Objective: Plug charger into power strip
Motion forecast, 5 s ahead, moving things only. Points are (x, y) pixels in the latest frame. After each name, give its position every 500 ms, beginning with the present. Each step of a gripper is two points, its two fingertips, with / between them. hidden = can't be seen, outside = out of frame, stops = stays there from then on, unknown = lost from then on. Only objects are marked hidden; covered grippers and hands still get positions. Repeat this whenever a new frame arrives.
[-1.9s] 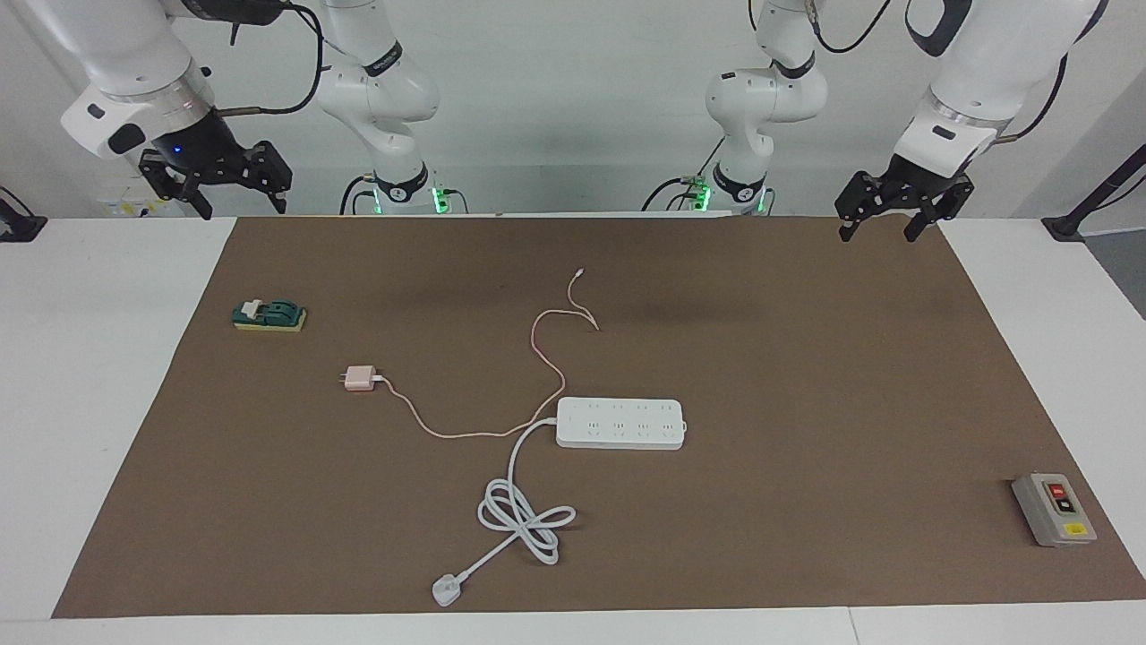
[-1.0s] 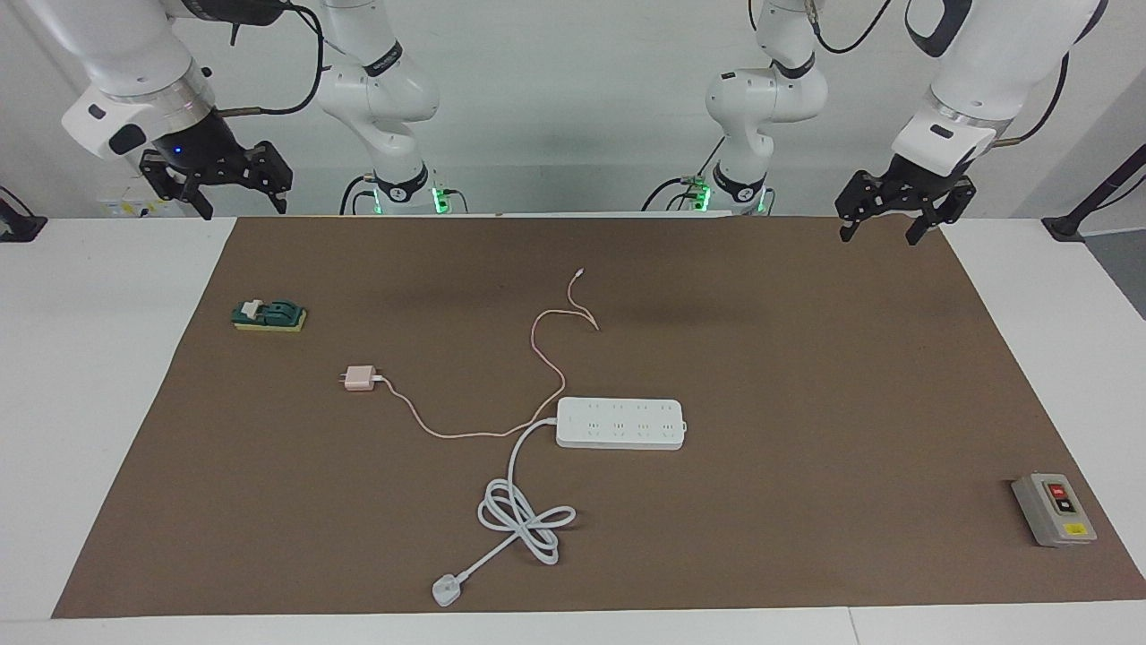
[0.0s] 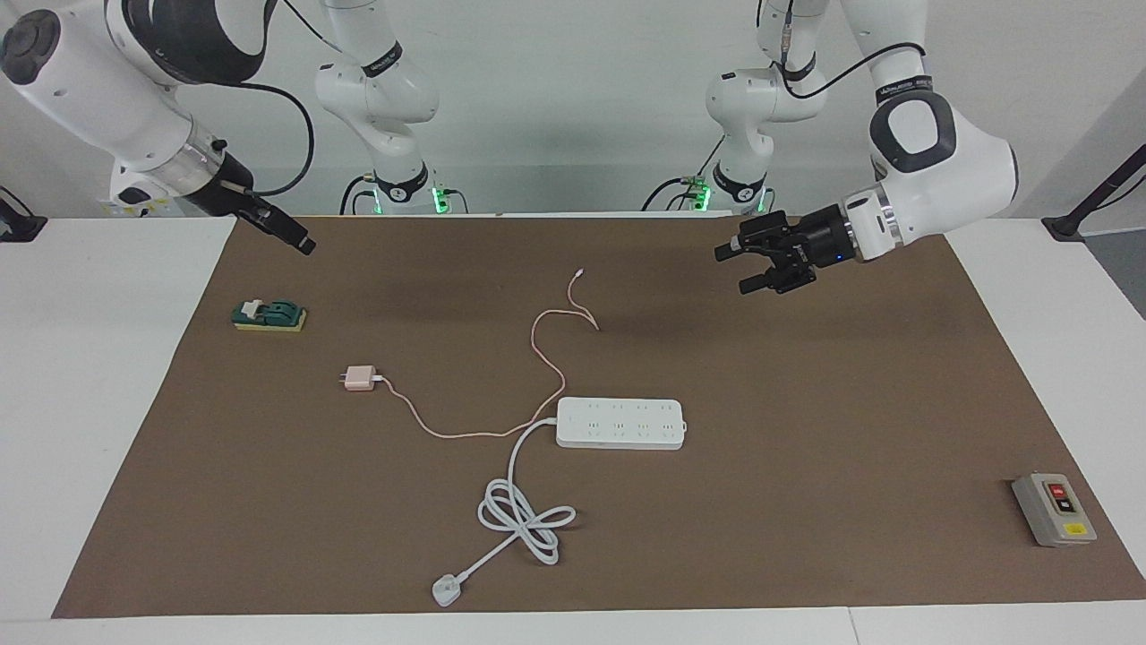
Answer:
pink charger with cable: (360, 378) (360, 378) (360, 378) (360, 378) (360, 378) (360, 378) (368, 376) (416, 352) (478, 328) (549, 312) (603, 305)
robot's left gripper: (729, 255)/(754, 285) (690, 254)/(695, 290) (664, 271)/(656, 306) (660, 277)/(651, 311) (646, 283)/(639, 315) (634, 281)/(626, 311) stops
robot's right gripper: (261, 224)/(303, 242) (317, 282)/(323, 318) (347, 326)/(341, 367) (357, 345)/(350, 384) (356, 354)/(349, 392) (361, 358)/(353, 395) (374, 370)/(371, 390) (403, 361)/(401, 383) (470, 323)/(470, 347) (564, 304)/(567, 327) (612, 298)/(616, 322)

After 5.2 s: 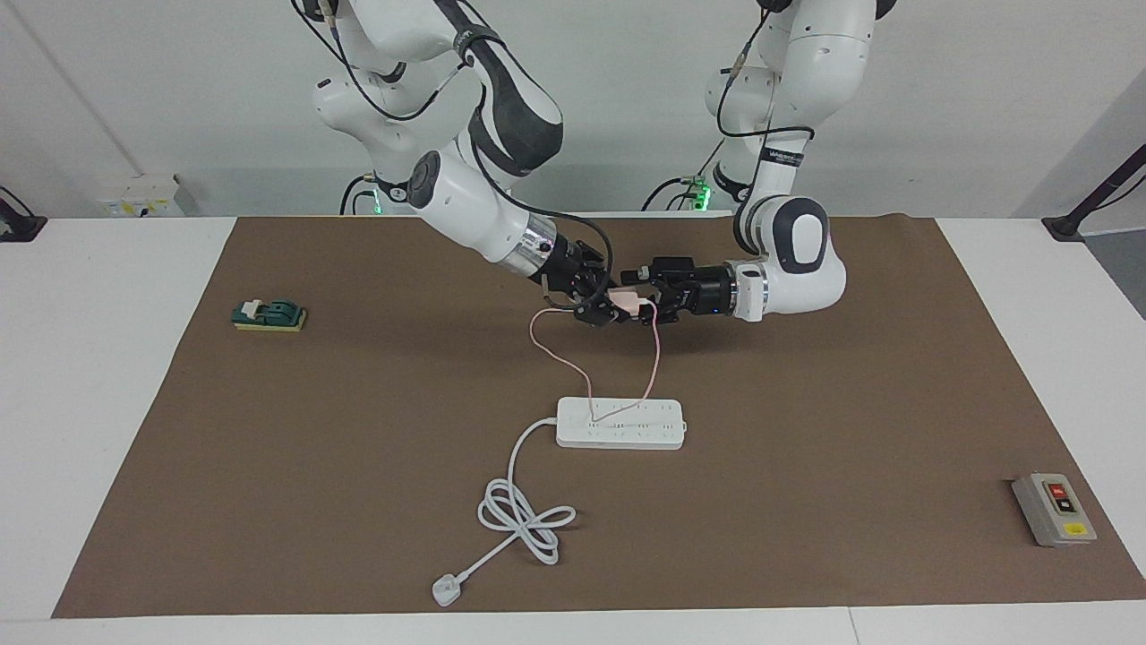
pink charger with cable: (623, 303) (624, 303) (625, 303) (625, 302) (625, 301) (623, 301) (623, 301) (625, 304) (630, 306) (658, 320) (666, 319)
robot's left gripper: (625, 280)/(618, 312) (619, 279)/(613, 310) (623, 282)/(616, 313) (637, 287)/(628, 318) (638, 288)/(630, 319) (629, 294)/(624, 314) (624, 301)/(622, 312) (625, 302)/(623, 312) (635, 306)/(633, 317) (657, 319)/(656, 328) (680, 324)/(680, 330)
robot's right gripper: (621, 295)/(626, 318) (621, 295)/(626, 318) (620, 295)/(625, 318) (620, 295)/(625, 318) (620, 296)/(624, 319) (619, 296)/(623, 319) (619, 295)/(623, 320) (605, 290)/(607, 336) (540, 303)/(537, 349) (454, 287)/(476, 317) (357, 271)/(410, 275)

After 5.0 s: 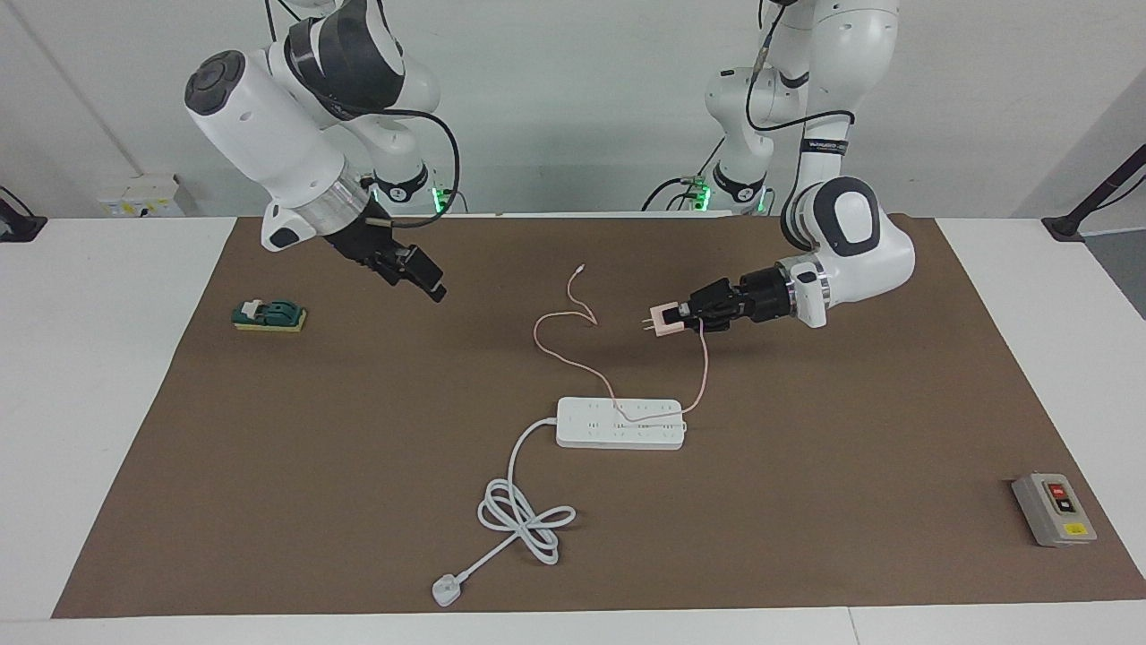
pink charger with cable: (666, 319) (721, 320) (780, 306) (807, 302) (834, 316) (829, 317) (832, 322) (778, 340) (706, 373) (684, 395) (682, 400)
robot's left gripper: (680, 324)/(681, 330) (717, 325)/(719, 327) (777, 312)/(786, 310) (806, 309)/(818, 305) (832, 322)/(843, 315) (826, 324)/(831, 313) (839, 332)/(839, 318) (772, 357)/(768, 341) (713, 380)/(709, 363) (692, 407)/(688, 390) (687, 412)/(683, 396)
robot's right gripper: (356, 271)/(410, 275) (272, 244)/(334, 237) (236, 213)/(304, 208) stops

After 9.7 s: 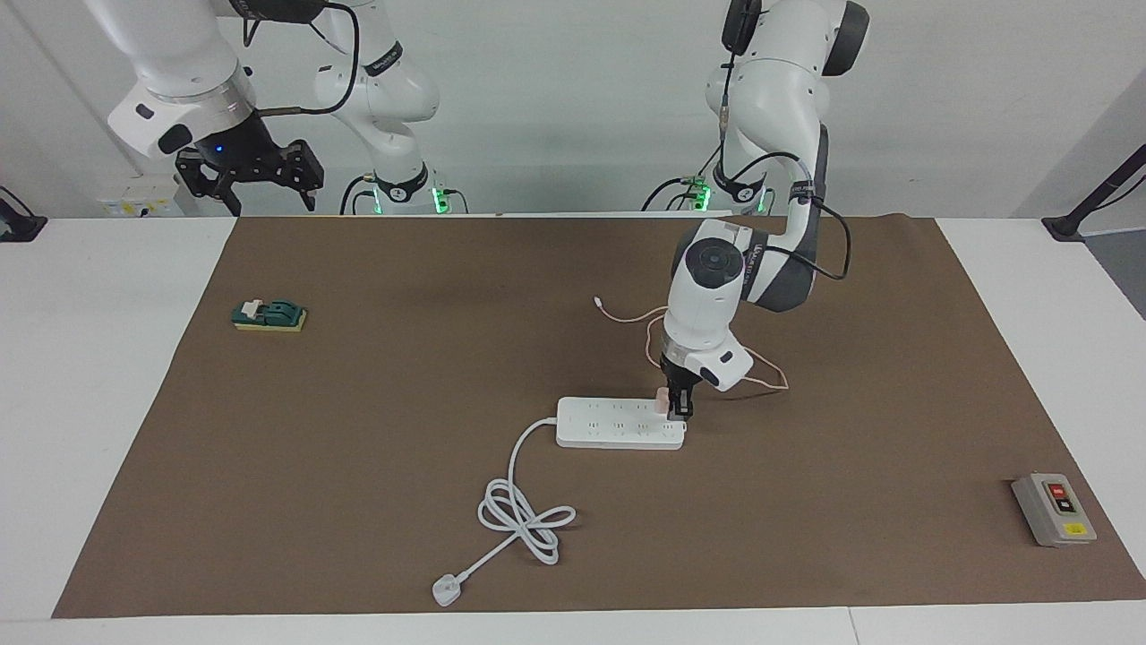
robot's left gripper: (673, 415)/(671, 395) (706, 423)/(700, 377) (745, 384)/(751, 339) (836, 348)/(860, 309) (908, 321)/(942, 293) (895, 313)/(934, 292) (868, 275)/(917, 262) (852, 247)/(904, 239) (843, 246)/(898, 240) (858, 246)/(916, 240) (860, 252)/(918, 245)

